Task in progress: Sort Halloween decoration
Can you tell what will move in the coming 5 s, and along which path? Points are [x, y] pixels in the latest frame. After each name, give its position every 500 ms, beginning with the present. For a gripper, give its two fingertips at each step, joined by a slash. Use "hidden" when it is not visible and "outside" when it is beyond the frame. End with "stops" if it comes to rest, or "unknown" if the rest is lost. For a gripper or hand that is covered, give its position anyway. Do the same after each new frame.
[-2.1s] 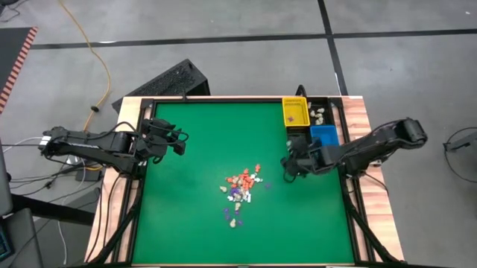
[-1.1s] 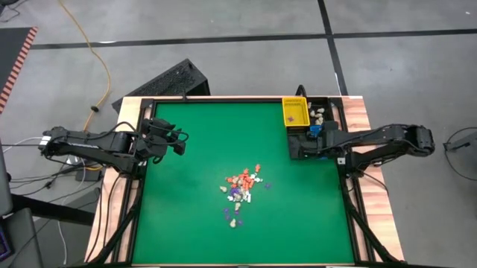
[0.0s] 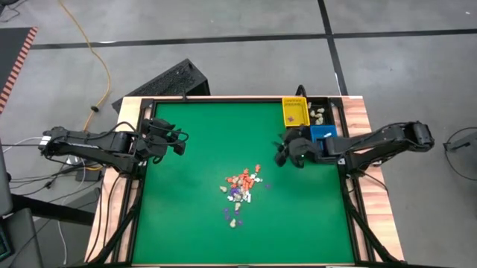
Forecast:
small orange decoration: [257, 168] [257, 168] [257, 168] [256, 167] [256, 165] [267, 150] hidden [289, 134] stops
robot's right gripper: [273, 141]/[279, 134] [257, 156]/[263, 149] [254, 169]/[259, 162] [253, 169]/[258, 164] [257, 164]/[257, 164] [268, 147]/[268, 146] [297, 135]/[299, 134] [289, 140]/[296, 135] [266, 177]/[270, 168] [263, 191]/[266, 183] [267, 188]/[270, 180]

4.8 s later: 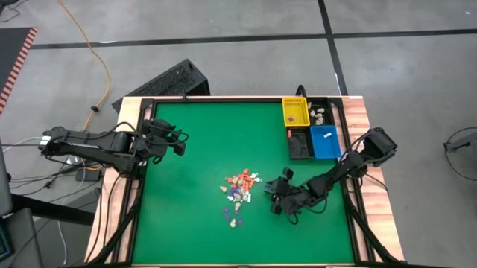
purple toy spider: [268, 185] [268, 185] [265, 182] [264, 181] [263, 180] [263, 179] [263, 179] [263, 179] [264, 176] hidden hidden
robot's right gripper: [264, 191]/[267, 183] [267, 187]/[271, 179] [268, 184]/[269, 181] [267, 182]/[267, 182] [269, 166]/[269, 166] [262, 183]/[264, 178] [261, 184]/[264, 174] [263, 180]/[264, 177] [263, 176]/[263, 175] [273, 142]/[273, 142] [292, 111]/[292, 111]

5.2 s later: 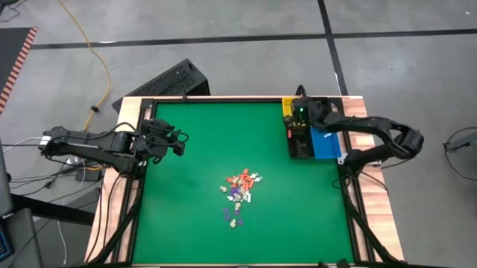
robot's right gripper: [292, 111]/[293, 111] [282, 113]/[286, 110] [258, 160]/[258, 154] [243, 172]/[243, 166] [234, 187]/[232, 178] [236, 185]/[234, 176] [234, 186]/[232, 177] [234, 184]/[232, 179] [232, 180]/[232, 175] [236, 137]/[237, 133] [276, 99]/[279, 97]

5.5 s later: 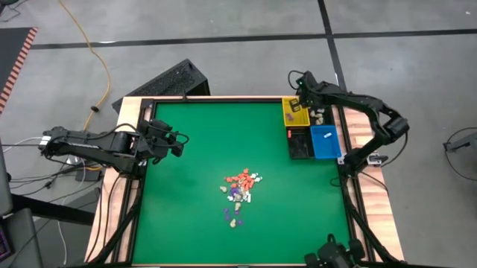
robot's left gripper: [174, 127]/[179, 131] [174, 128]/[179, 131] [174, 127]/[179, 130] [174, 127]/[179, 131] [174, 127]/[179, 130] [174, 126]/[179, 129] [178, 128]/[182, 131] [181, 127]/[186, 130] [194, 137]/[199, 141] [187, 133]/[189, 138] [181, 133]/[183, 139]
robot's right gripper: [303, 102]/[307, 100] [309, 101]/[313, 100] [312, 106]/[319, 104] [294, 103]/[302, 99] [247, 138]/[248, 130] [228, 171]/[227, 162] [218, 175]/[217, 166] [223, 177]/[222, 167] [222, 185]/[221, 175] [217, 188]/[218, 179] [218, 189]/[219, 180]

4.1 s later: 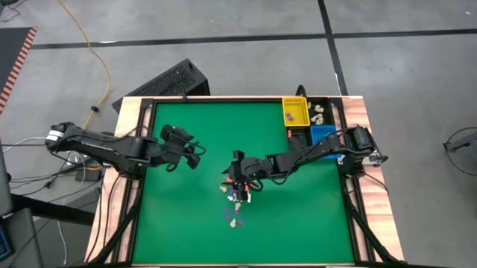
beige toy skull: [223, 189] [223, 189] [223, 189] [223, 188] [222, 187] [220, 177] [234, 137] [270, 112] hidden hidden hidden
robot's left gripper: [195, 136]/[199, 141] [184, 132]/[186, 138] [181, 133]/[183, 139] [179, 131]/[182, 136] [179, 131]/[182, 136] [179, 131]/[182, 136] [179, 131]/[182, 137] [178, 134]/[181, 139] [171, 128]/[174, 133] stops
robot's right gripper: [222, 184]/[222, 174] [217, 191]/[217, 181] [220, 192]/[221, 183] [221, 193]/[223, 184] [223, 190]/[223, 186] [220, 182]/[220, 177] [230, 136]/[231, 132] [274, 99]/[277, 96] [305, 106]/[309, 104] [309, 108]/[315, 105] [297, 108]/[305, 104]

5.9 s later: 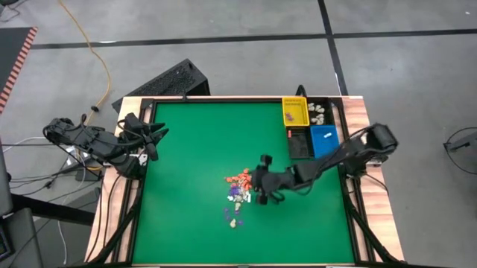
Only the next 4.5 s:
robot's right gripper: [246, 182]/[247, 173] [241, 195]/[242, 186] [240, 196]/[241, 188] [241, 195]/[242, 188] [241, 192]/[242, 188] [239, 169]/[239, 168] [244, 195]/[243, 186] [245, 192]/[246, 182] [245, 197]/[245, 188] [246, 195]/[246, 190]

